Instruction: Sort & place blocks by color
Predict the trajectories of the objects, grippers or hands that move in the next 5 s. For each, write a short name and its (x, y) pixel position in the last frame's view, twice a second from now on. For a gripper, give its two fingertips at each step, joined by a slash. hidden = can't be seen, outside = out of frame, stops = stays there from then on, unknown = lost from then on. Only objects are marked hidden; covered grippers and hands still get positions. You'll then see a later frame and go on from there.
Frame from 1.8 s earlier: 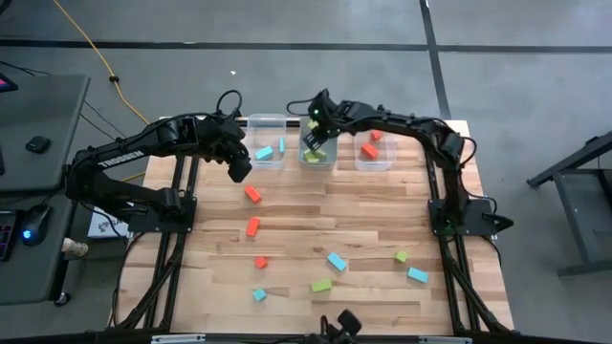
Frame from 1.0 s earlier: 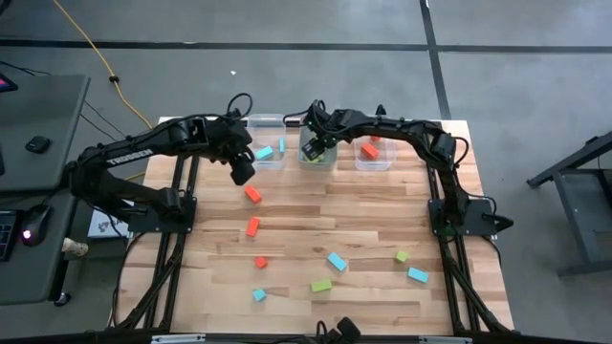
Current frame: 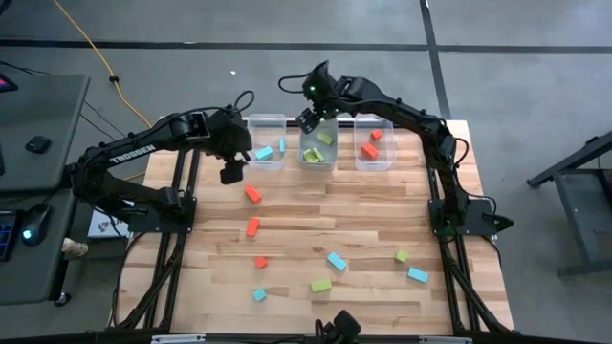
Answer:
red rectangular block: (252, 194) (252, 194) (252, 194) (252, 194) (253, 195) (255, 197) (256, 198) (265, 197) (276, 188) (291, 167) (300, 144)
robot's left gripper: (246, 149)/(247, 164) (250, 167)/(244, 181) (254, 179)/(246, 192) (259, 189)/(251, 200) (258, 189)/(250, 200) (258, 189)/(250, 200) (257, 194)/(254, 199) (260, 202)/(258, 205) (275, 189)/(273, 193) (290, 165)/(289, 170) (300, 142)/(299, 146)
robot's right gripper: (307, 117)/(317, 109) (313, 118)/(323, 108) (316, 118)/(325, 107) (316, 118)/(325, 108) (316, 118)/(325, 108) (316, 119)/(325, 108) (316, 119)/(325, 109) (321, 117)/(331, 106) (331, 115)/(340, 106) (333, 120)/(342, 114) (328, 139)/(333, 126)

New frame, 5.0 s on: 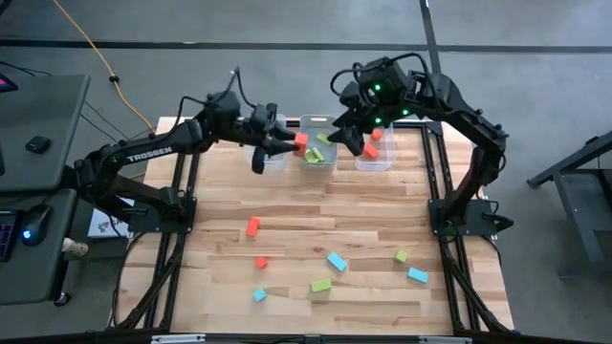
red rectangular block: (300, 144) (297, 128) (302, 122) (306, 116) (308, 113) (308, 112) (314, 107) (337, 98) (353, 109) hidden hidden
robot's left gripper: (300, 142)/(299, 146) (296, 123)/(294, 128) (296, 116)/(295, 121) (302, 114)/(301, 119) (306, 112)/(306, 117) (307, 110)/(305, 118) (305, 101)/(302, 115) (298, 98)/(296, 112) (297, 114)/(296, 127) (292, 129)/(292, 141) (292, 130)/(292, 142)
robot's right gripper: (328, 139)/(333, 126) (315, 134)/(320, 118) (308, 131)/(312, 115) (304, 130)/(308, 114) (303, 127)/(307, 115) (303, 125)/(305, 117) (308, 120)/(311, 113) (340, 108)/(344, 102) (356, 121)/(361, 116) (368, 140)/(373, 137) (373, 152)/(378, 149)

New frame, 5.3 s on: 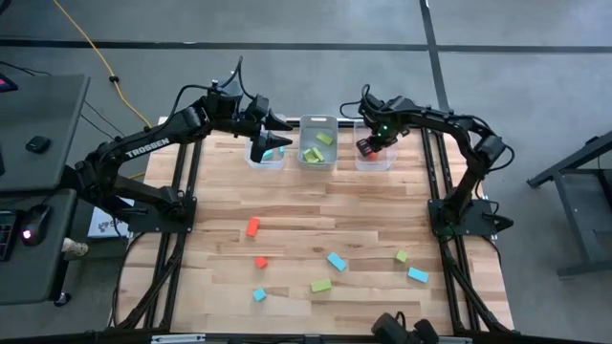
robot's left gripper: (292, 130)/(292, 142) (292, 130)/(292, 142) (292, 130)/(292, 142) (290, 131)/(290, 143) (287, 134)/(288, 146) (287, 136)/(288, 147) (290, 145)/(291, 157) stops
robot's right gripper: (375, 150)/(381, 147) (374, 151)/(381, 148) (374, 147)/(384, 143) (359, 151)/(369, 146) (360, 191)/(371, 184) (378, 222)/(386, 211) (389, 254)/(397, 242) (402, 257)/(411, 249) (400, 259)/(408, 250) stops

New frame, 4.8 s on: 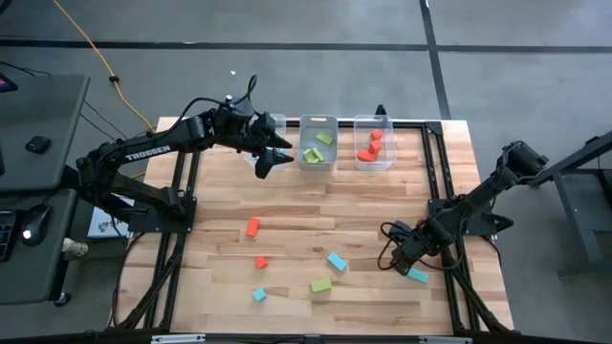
robot's left gripper: (292, 148)/(293, 160) (292, 148)/(293, 160) (292, 148)/(293, 160) (292, 148)/(293, 160) (292, 146)/(293, 159) (277, 141)/(280, 154) (273, 140)/(276, 153) (273, 139)/(276, 152) (265, 150)/(268, 162) (252, 172)/(259, 181) (241, 195)/(251, 202)
robot's right gripper: (399, 258)/(406, 248) (399, 261)/(405, 251) (399, 262)/(403, 257) (371, 249)/(375, 244) (338, 205)/(342, 201) (321, 162)/(325, 160) (318, 150)/(323, 148) (314, 150)/(321, 146) (314, 151)/(321, 146) (322, 161)/(329, 154) (330, 168)/(335, 161)

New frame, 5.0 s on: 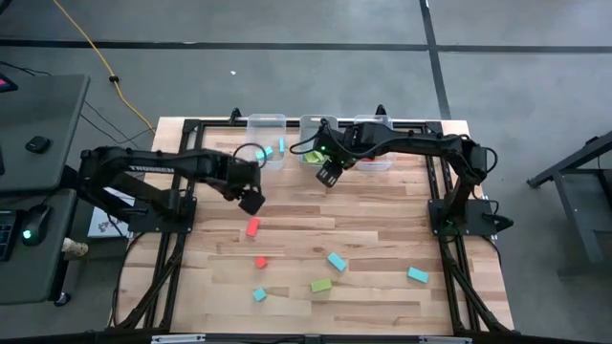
red rectangular block: (252, 226) (252, 226) hidden (252, 226) (253, 227) (254, 227) (255, 226) (271, 210) (273, 191) (280, 178) (281, 176)
robot's left gripper: (241, 195)/(251, 202) (238, 209)/(250, 215) (243, 223)/(254, 226) (248, 230)/(259, 234) (245, 230)/(257, 234) (247, 230)/(253, 233) (250, 230)/(253, 233) (266, 215)/(268, 218) (269, 194)/(270, 199) (277, 179)/(278, 184) (278, 176)/(278, 181)
robot's right gripper: (330, 168)/(335, 161) (330, 169)/(336, 162) (330, 169)/(335, 162) (330, 169)/(335, 162) (330, 169)/(335, 162) (330, 170)/(335, 163) (329, 175)/(334, 168) (322, 179)/(327, 170) (293, 180)/(298, 173) (288, 173)/(296, 169) (289, 171)/(296, 167)

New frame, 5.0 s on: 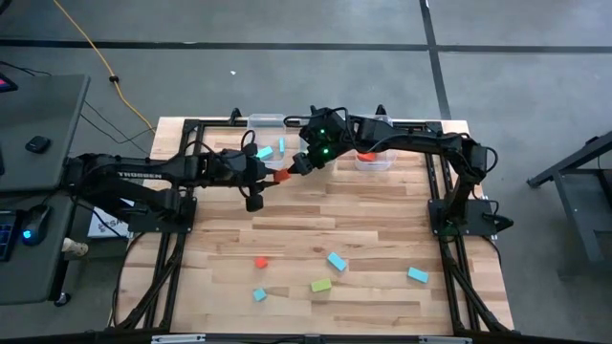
red rectangular block: (281, 176) (287, 170) (290, 166) (290, 163) (290, 161) hidden hidden hidden hidden hidden (363, 135)
robot's left gripper: (278, 176)/(278, 181) (283, 169)/(284, 174) (289, 165)/(289, 170) (288, 161)/(288, 168) (287, 157)/(288, 169) (284, 155)/(285, 168) (282, 155)/(285, 168) (282, 155)/(286, 168) (282, 155)/(286, 168) (279, 157)/(283, 170) (277, 159)/(280, 171)
robot's right gripper: (289, 171)/(296, 167) (289, 165)/(297, 163) (292, 167)/(299, 164) (293, 163)/(295, 162) (295, 159)/(296, 158) (322, 154)/(324, 153) (362, 134)/(364, 133) (366, 128)/(369, 127) (364, 136)/(368, 134) (364, 141)/(373, 135) (358, 138)/(368, 133)

